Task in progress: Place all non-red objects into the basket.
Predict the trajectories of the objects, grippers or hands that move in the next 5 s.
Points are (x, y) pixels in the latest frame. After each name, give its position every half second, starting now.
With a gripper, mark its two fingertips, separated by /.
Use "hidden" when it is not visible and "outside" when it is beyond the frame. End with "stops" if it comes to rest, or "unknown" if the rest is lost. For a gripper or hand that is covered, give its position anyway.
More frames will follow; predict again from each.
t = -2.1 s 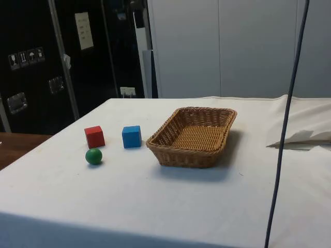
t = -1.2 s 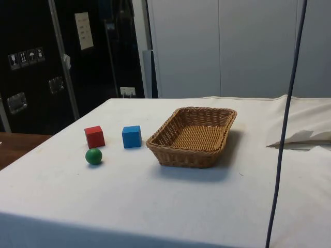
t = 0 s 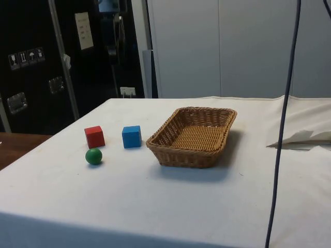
black robot gripper: (112, 55)/(118, 57) (115, 68)/(119, 67) (121, 84)/(123, 80) (124, 102)/(125, 95) (124, 111)/(126, 102) (124, 119)/(127, 109) (125, 128)/(128, 118) (128, 136)/(131, 125) (130, 140)/(132, 129) (130, 141)/(132, 131) (130, 135)/(132, 127)

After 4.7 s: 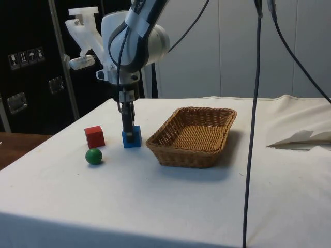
blue cube: (132, 137) (131, 127) (130, 117) (132, 105) (139, 90) (152, 85) (164, 82) (176, 85) (184, 95) (193, 106) (199, 115)
black robot gripper: (130, 141)/(132, 132) (130, 131)/(131, 123) (129, 121)/(131, 114) (132, 109)/(133, 102) (139, 94)/(139, 88) (151, 87)/(152, 82) (164, 84)/(164, 80) (176, 88)/(175, 83) (185, 99)/(183, 93) (194, 110)/(192, 103) (201, 119)/(198, 111)

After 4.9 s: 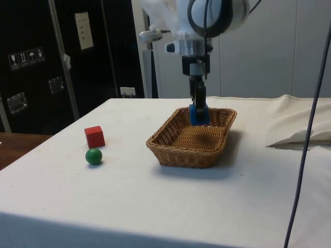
blue cube: (199, 114) (201, 119) (203, 124) stops
black robot gripper: (201, 118)/(198, 111) (202, 123)/(199, 114) (203, 127)/(200, 117) (202, 119)/(198, 110) (197, 108)/(192, 100) (187, 107)/(182, 99) (172, 111)/(168, 102) (154, 116)/(151, 106) (136, 121)/(135, 110) (118, 128)/(119, 116) (101, 134)/(103, 122)

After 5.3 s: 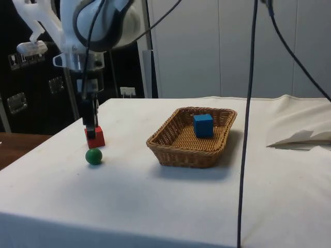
green ball: (94, 156) (94, 156) (94, 156) (94, 156) (94, 156) (94, 157) (93, 144) (96, 132) (106, 123) (121, 119) (136, 114)
black robot gripper: (92, 138)/(95, 126) (85, 148)/(89, 135) (88, 156)/(92, 143) (91, 163)/(94, 149) (93, 165)/(95, 151) (94, 165)/(95, 154) (93, 152)/(93, 142) (96, 139)/(97, 130) (106, 130)/(106, 122) (122, 126)/(121, 117) (137, 121)/(135, 113)

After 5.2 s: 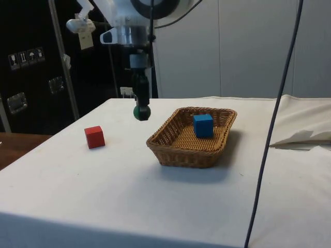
green ball: (142, 112) (158, 113) (170, 118) (176, 130) (181, 137) (182, 143) stops
black robot gripper: (144, 119)/(141, 111) (160, 120)/(156, 112) (173, 125)/(167, 116) (180, 136)/(173, 127) (185, 143)/(178, 133) (187, 144)/(176, 133) (188, 134)/(177, 125) (187, 116)/(176, 109) (182, 106)/(174, 100) (177, 97)/(171, 91) (173, 94)/(171, 89)

